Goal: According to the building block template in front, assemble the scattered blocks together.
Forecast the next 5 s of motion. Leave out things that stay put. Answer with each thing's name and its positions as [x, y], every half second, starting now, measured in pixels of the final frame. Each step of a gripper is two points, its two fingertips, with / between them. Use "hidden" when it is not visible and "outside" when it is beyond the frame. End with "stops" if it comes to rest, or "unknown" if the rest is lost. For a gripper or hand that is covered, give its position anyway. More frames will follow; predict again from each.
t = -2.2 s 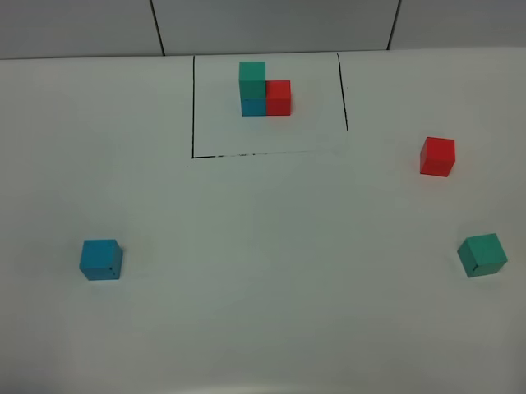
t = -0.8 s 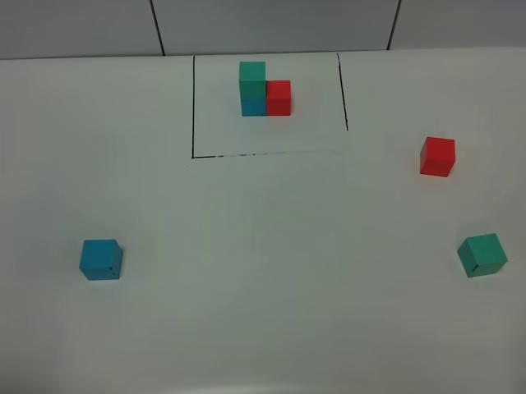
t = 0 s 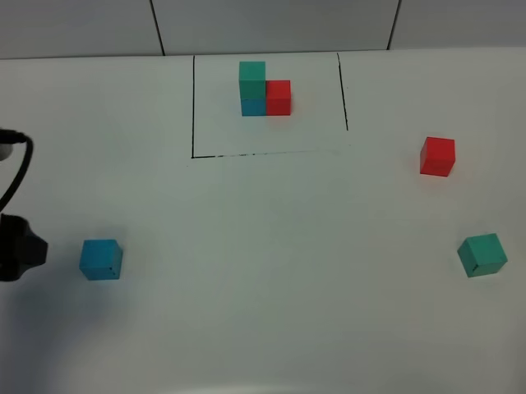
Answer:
blue cube: [101, 259] [101, 259] [101, 259] [101, 259] [101, 259] [112, 254] [167, 229] [222, 204] [274, 182] [301, 184] [300, 185]
left gripper: [39, 261]/[0, 267] [69, 263]/[18, 267] [99, 265]/[36, 268] [124, 267]/[52, 269] [127, 271]/[60, 271] [138, 269]/[79, 267] [185, 247]/[146, 234] [232, 225]/[212, 202] [276, 208]/[273, 175] [299, 212]/[299, 177] [296, 213]/[298, 178]

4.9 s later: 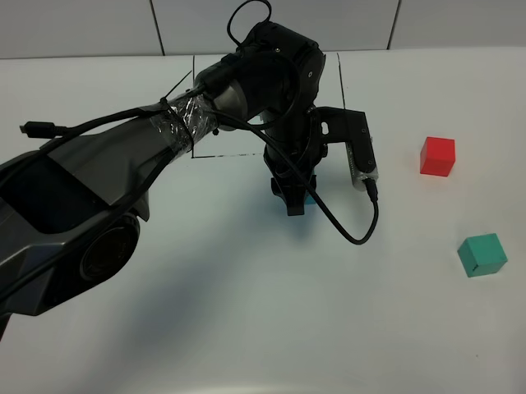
blue cube: [300, 185] [299, 194] [298, 201] stops
left gripper: [296, 213]/[298, 178] [296, 220]/[297, 185] [296, 227]/[297, 192] [296, 229]/[297, 193] [298, 220]/[296, 185] [301, 206]/[296, 172] [274, 171]/[266, 141] [199, 119]/[185, 97] [107, 121]/[85, 110] [35, 128]/[11, 130] outside

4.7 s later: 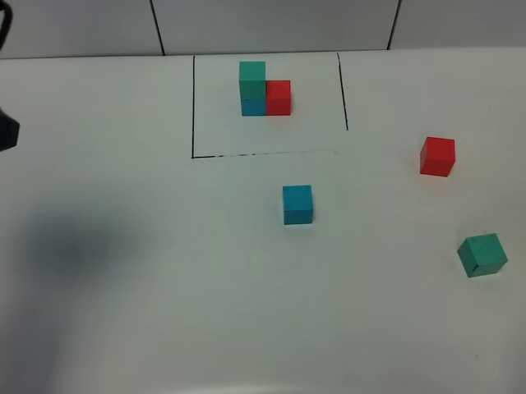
right gripper: outside outside outside outside outside outside outside outside outside [519, 249]/[524, 250] [479, 190]/[496, 191]

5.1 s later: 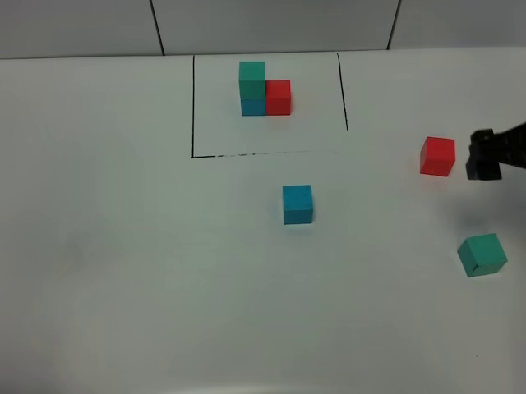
red cube: [437, 157] [437, 157] [437, 157] [437, 157] [453, 161] [440, 165] [403, 191] [371, 199] [349, 196] [344, 198] [339, 200]
right gripper: [471, 178]/[490, 179] [442, 174]/[480, 176] [413, 170]/[470, 172] [408, 167]/[459, 169] [439, 174]/[473, 166] [437, 179]/[454, 161] [407, 211]/[417, 186] [384, 217]/[387, 191] [361, 214]/[364, 188] [355, 215]/[358, 190] [350, 217]/[353, 191]

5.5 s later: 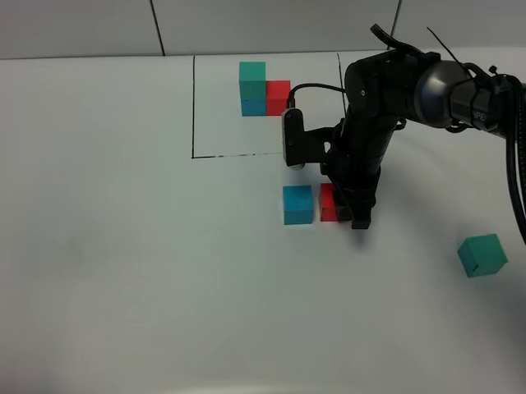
right gripper: [344, 219]/[347, 193] [339, 221]/[341, 194] [335, 222]/[338, 195] [334, 222]/[337, 195] [332, 225]/[336, 193] [358, 214]/[363, 189] [427, 225]/[464, 202] [450, 256]/[503, 237] [446, 268]/[511, 253] [450, 272]/[511, 258] [447, 270]/[502, 251]

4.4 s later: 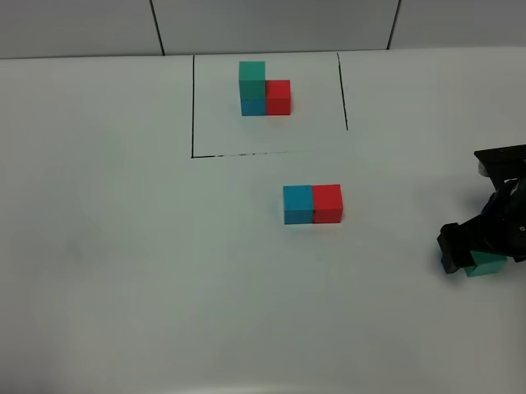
green cube: [482, 255] [482, 254] [442, 217] [401, 180] [346, 167] [298, 185] [310, 188] [305, 182] [301, 188] stops
right gripper: [450, 272]/[511, 258] [450, 274]/[507, 256] [426, 241]/[463, 217] [402, 207]/[419, 178] [356, 193]/[361, 162] [308, 206]/[310, 176] [321, 207]/[323, 178] [313, 202]/[317, 173] [310, 208]/[313, 178] stops

